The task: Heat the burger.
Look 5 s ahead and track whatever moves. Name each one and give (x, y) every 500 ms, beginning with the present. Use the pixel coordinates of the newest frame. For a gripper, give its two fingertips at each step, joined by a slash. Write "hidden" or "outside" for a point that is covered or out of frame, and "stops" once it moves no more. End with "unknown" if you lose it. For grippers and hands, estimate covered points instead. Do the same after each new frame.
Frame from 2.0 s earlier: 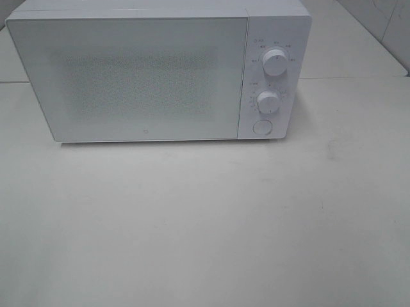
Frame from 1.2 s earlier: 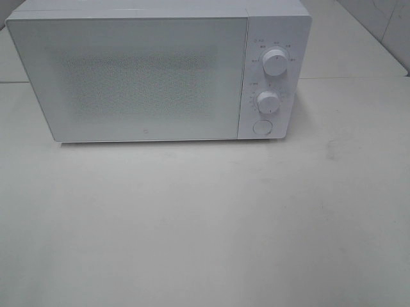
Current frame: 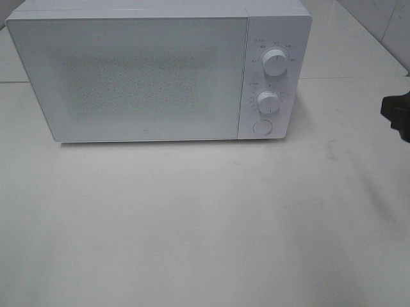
right gripper: (384, 105)/(388, 104) (349, 136)/(354, 135) (306, 145)/(311, 144) (281, 143)/(286, 142) (285, 143)/(288, 145) (295, 142)/(297, 146) (294, 141)/(294, 146) (275, 139)/(276, 144) (259, 128)/(260, 132) stops

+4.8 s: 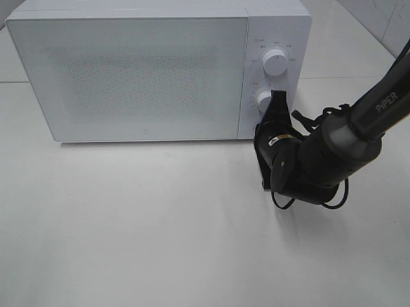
white microwave door: (136, 81) (136, 81) (131, 98) (109, 119) (92, 136) stops
right gripper: (261, 126)/(262, 130) (261, 125)/(261, 129) (261, 125)/(261, 129) (261, 125)/(261, 129) (260, 125)/(261, 129) (260, 126)/(261, 130) (266, 141)/(268, 145) (257, 184)/(261, 189) (261, 229)/(267, 233) (289, 236)/(298, 239) (296, 191)/(301, 196)

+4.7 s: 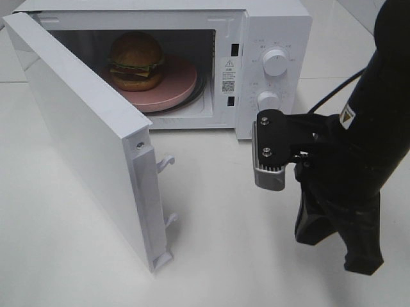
right gripper: (300, 239)/(311, 242) (292, 176)/(301, 184) (275, 143)/(289, 163) (243, 123)/(254, 152) (201, 112)/(215, 138) (171, 105)/(185, 129) (159, 103)/(170, 127) (150, 101)/(157, 126) (147, 97)/(152, 121) (152, 97)/(155, 114) (156, 100)/(158, 110)

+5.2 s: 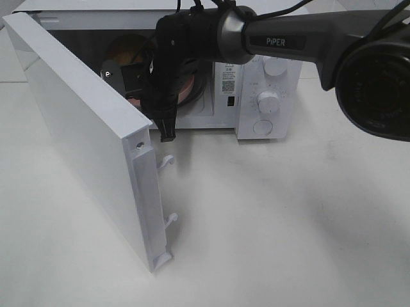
pink plate: (145, 82) (137, 85) (139, 88) (165, 101) (193, 125) (224, 137) (268, 144) (328, 151) (379, 164) (405, 167) (409, 162)
burger: (131, 63) (119, 67) (121, 68) (147, 80) (175, 101) (204, 108) (247, 109) (303, 111) (356, 119) (401, 124) hidden
right gripper: (156, 102)/(158, 109) (152, 104)/(154, 111) (158, 108)/(160, 115) (190, 119)/(191, 126) (228, 145)/(229, 153) (263, 166)/(266, 175) (303, 189)/(311, 201) (360, 202)/(368, 217) (399, 219)/(406, 235) outside outside

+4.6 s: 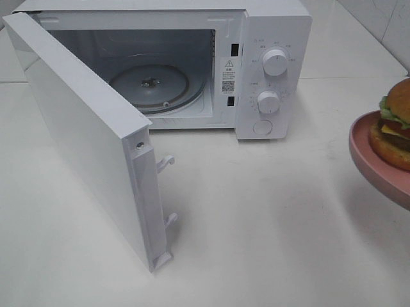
pink plate: (409, 168) (409, 161) hidden hidden (409, 225) stops
right gripper: outside outside outside (409, 217)/(409, 233) (397, 231)/(399, 249) (392, 234)/(394, 255) (388, 223)/(392, 247) (375, 201)/(380, 227) (377, 179)/(354, 203) outside outside

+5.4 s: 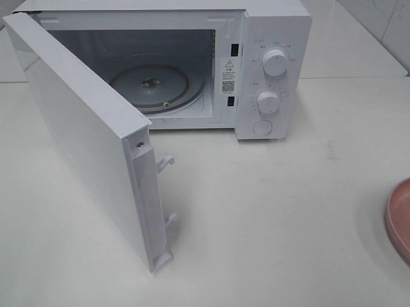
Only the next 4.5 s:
white microwave door: (92, 136) (92, 136) (92, 136) (92, 136) (92, 136) (92, 136) (92, 136) (92, 136) (92, 136) (114, 121)
left gripper: outside outside outside outside outside outside outside outside (20, 107)/(24, 111) (67, 101)/(72, 105)

